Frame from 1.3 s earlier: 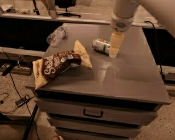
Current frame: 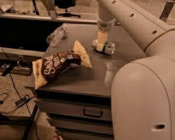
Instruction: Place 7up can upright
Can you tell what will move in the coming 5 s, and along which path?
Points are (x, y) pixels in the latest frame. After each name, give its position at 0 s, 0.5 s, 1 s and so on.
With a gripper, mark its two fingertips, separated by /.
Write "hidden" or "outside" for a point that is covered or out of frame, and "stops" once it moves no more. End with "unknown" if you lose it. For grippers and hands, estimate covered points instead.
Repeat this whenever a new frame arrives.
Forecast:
7up soda can: (103, 47) (103, 47) (104, 46) (104, 45) (104, 42) (105, 39) (106, 36) (111, 32) (113, 30) (116, 28) (115, 31)
robot gripper with yellow fingers: (99, 51)/(104, 39) (98, 51)/(104, 39) (99, 51)/(103, 40) (99, 51)/(102, 41) (99, 49)/(102, 40) (99, 46)/(102, 36) (100, 42)/(103, 33) (103, 37)/(106, 29) (106, 34)/(108, 26) (108, 33)/(110, 24) (107, 35)/(109, 26)

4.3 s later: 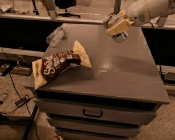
7up soda can: (115, 28) (115, 30) (113, 35) (114, 34) (115, 34) (117, 34) (122, 34) (129, 36) (134, 39) (138, 46) (141, 51)
robot gripper with yellow fingers: (108, 33)/(110, 24) (108, 34)/(110, 25) (106, 37)/(108, 28) (107, 36)/(109, 27) (108, 35)/(110, 27) (111, 34)/(113, 26) (116, 34)/(118, 26) (123, 37)/(125, 29) (127, 41)/(129, 32) (132, 49)/(134, 39) (138, 59)/(139, 44)

